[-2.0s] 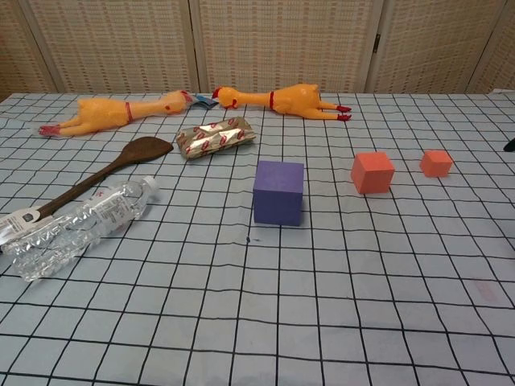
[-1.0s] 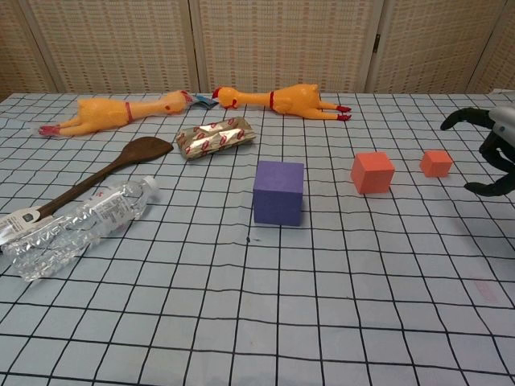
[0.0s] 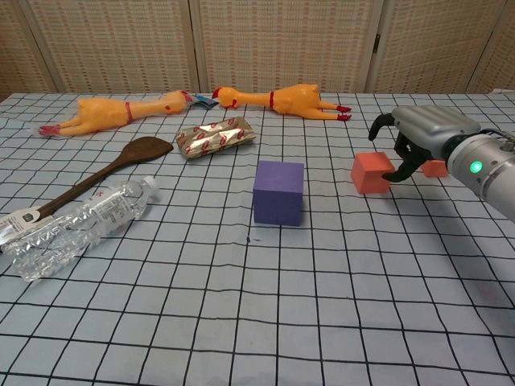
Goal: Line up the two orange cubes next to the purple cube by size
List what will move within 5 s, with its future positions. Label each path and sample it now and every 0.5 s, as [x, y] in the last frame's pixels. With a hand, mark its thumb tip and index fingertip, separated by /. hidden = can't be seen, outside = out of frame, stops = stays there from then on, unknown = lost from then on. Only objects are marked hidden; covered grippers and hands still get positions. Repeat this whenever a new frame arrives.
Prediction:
larger orange cube: [373, 172] [369, 170] [367, 168] [375, 173] [368, 186] [353, 195] [348, 197] stops
robot hand: [383, 175]/[371, 140] [372, 183]/[363, 150] [369, 181]/[363, 150] [379, 187]/[371, 153] [371, 200]/[363, 164] [355, 210]/[349, 173] [349, 212]/[343, 176] [351, 213]/[343, 173] [356, 213]/[341, 153] [367, 207]/[350, 135] [402, 191]/[384, 175]

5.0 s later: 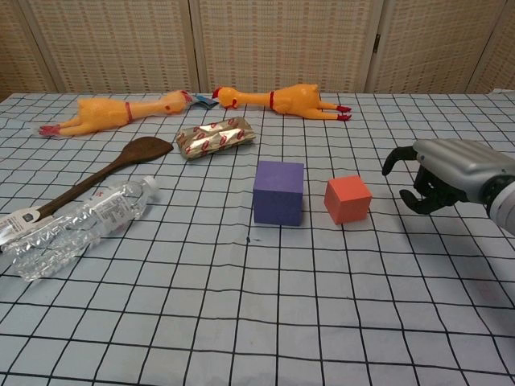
larger orange cube: [348, 199] [348, 199] [347, 199] [347, 199] [347, 199] [341, 201] [333, 202] [327, 202] [322, 203] stops
robot hand: [402, 191]/[384, 175] [403, 195]/[381, 194] [393, 194]/[371, 194] [391, 195]/[370, 195] [388, 199]/[367, 194] [381, 204]/[362, 198] [374, 208]/[353, 203] [368, 210]/[346, 206] [363, 213]/[341, 210] [361, 215]/[338, 213] [370, 208]/[347, 198]

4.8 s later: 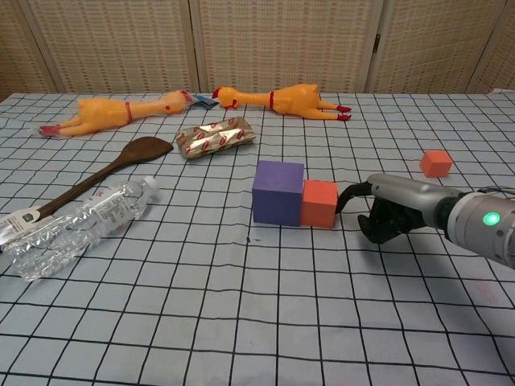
robot hand: [360, 216]/[336, 213] [385, 198]/[364, 175] [413, 162]/[400, 131] [423, 142]/[417, 116] [429, 147]/[425, 125] [436, 156]/[431, 136] [437, 161]/[432, 143] [443, 162]/[437, 141] [449, 166]/[443, 144] [449, 171]/[444, 151] [443, 172]/[442, 154]

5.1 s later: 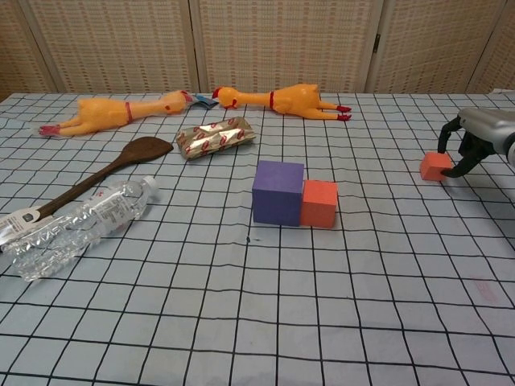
small orange cube: [436, 166] [395, 175] [378, 189] [361, 200] [355, 204] [352, 206] stops
robot hand: [442, 172]/[441, 154] [402, 182]/[399, 161] [386, 195]/[382, 174] [369, 207]/[365, 185] [362, 212]/[358, 191] [363, 214]/[352, 186] [376, 212]/[361, 181] [390, 205]/[372, 182] [391, 198]/[373, 192] [388, 199]/[371, 199] [385, 200]/[368, 201]

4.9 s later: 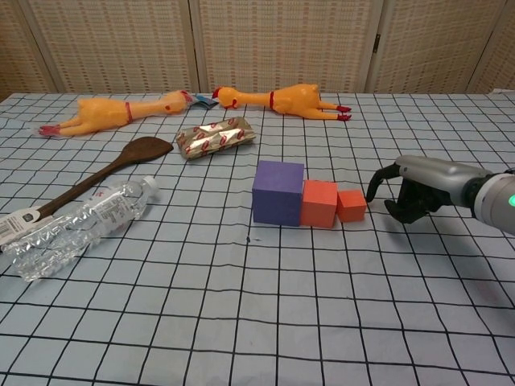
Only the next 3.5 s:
small orange cube: [351, 206] [351, 206] [348, 205] [345, 206] [344, 207] stops
robot hand: [385, 201]/[368, 202] [385, 197]/[369, 199] [375, 195]/[360, 196] [373, 198]/[357, 200] [373, 201]/[357, 204] [371, 206]/[355, 209] [392, 195]/[369, 190] [489, 189]/[471, 150]

